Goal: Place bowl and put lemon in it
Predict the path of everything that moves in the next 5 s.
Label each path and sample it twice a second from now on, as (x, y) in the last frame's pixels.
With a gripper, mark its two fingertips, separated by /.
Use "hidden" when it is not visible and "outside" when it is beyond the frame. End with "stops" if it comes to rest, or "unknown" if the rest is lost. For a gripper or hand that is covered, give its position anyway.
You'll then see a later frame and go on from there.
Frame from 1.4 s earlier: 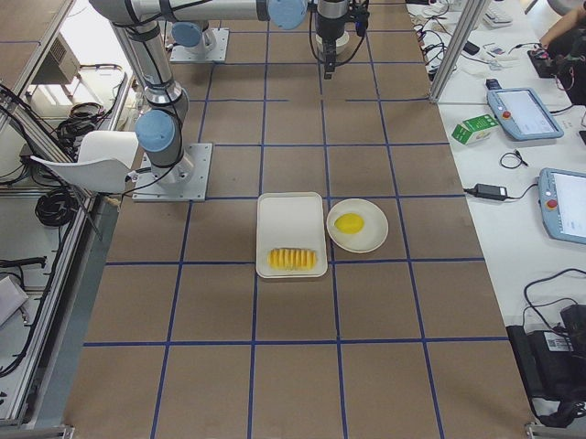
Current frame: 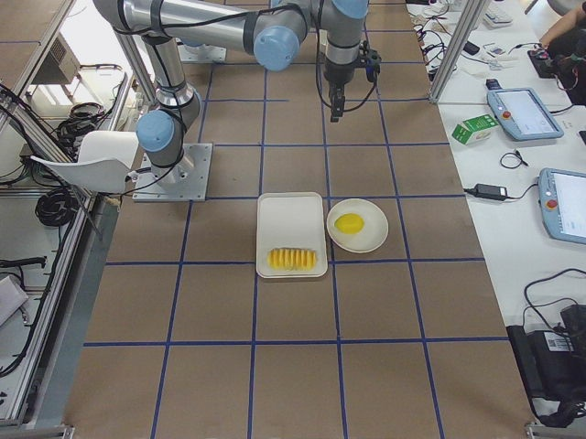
yellow lemon: (349, 223) (349, 223) (349, 223) (349, 223) (349, 223) (347, 206) (343, 183) (337, 151) (330, 118) (327, 94) (325, 83)
white bowl: (332, 41) (332, 41) (332, 41) (332, 41) (332, 41) (335, 41) (337, 46) (335, 63) (334, 80) (326, 89) (323, 91)
left gripper: (334, 122)/(337, 113) (340, 184)/(341, 174) (345, 225)/(344, 214) (348, 229)/(347, 218) (351, 233)/(350, 221) (348, 215)/(346, 204) (343, 192)/(342, 180) (335, 160)/(335, 148) (327, 128)/(328, 116) (323, 104)/(325, 93) (322, 92)/(324, 81)
right gripper: outside outside outside outside (335, 39)/(337, 32) (337, 36)/(338, 31) (338, 39)/(339, 35) (336, 56)/(337, 52) (335, 73)/(335, 69) (327, 74)/(328, 68) (326, 55)/(327, 49)

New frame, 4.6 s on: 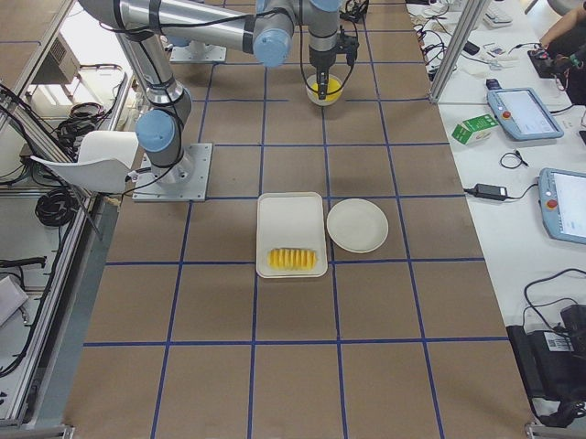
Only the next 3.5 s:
left gripper: (322, 98)/(324, 87) (322, 89)/(324, 79) (321, 91)/(323, 82) (320, 94)/(322, 85) (320, 95)/(321, 86) (323, 86)/(323, 78) (317, 80)/(318, 72) (312, 75)/(314, 67)
right gripper: (325, 73)/(326, 67) (327, 49)/(328, 42) outside outside outside outside outside outside

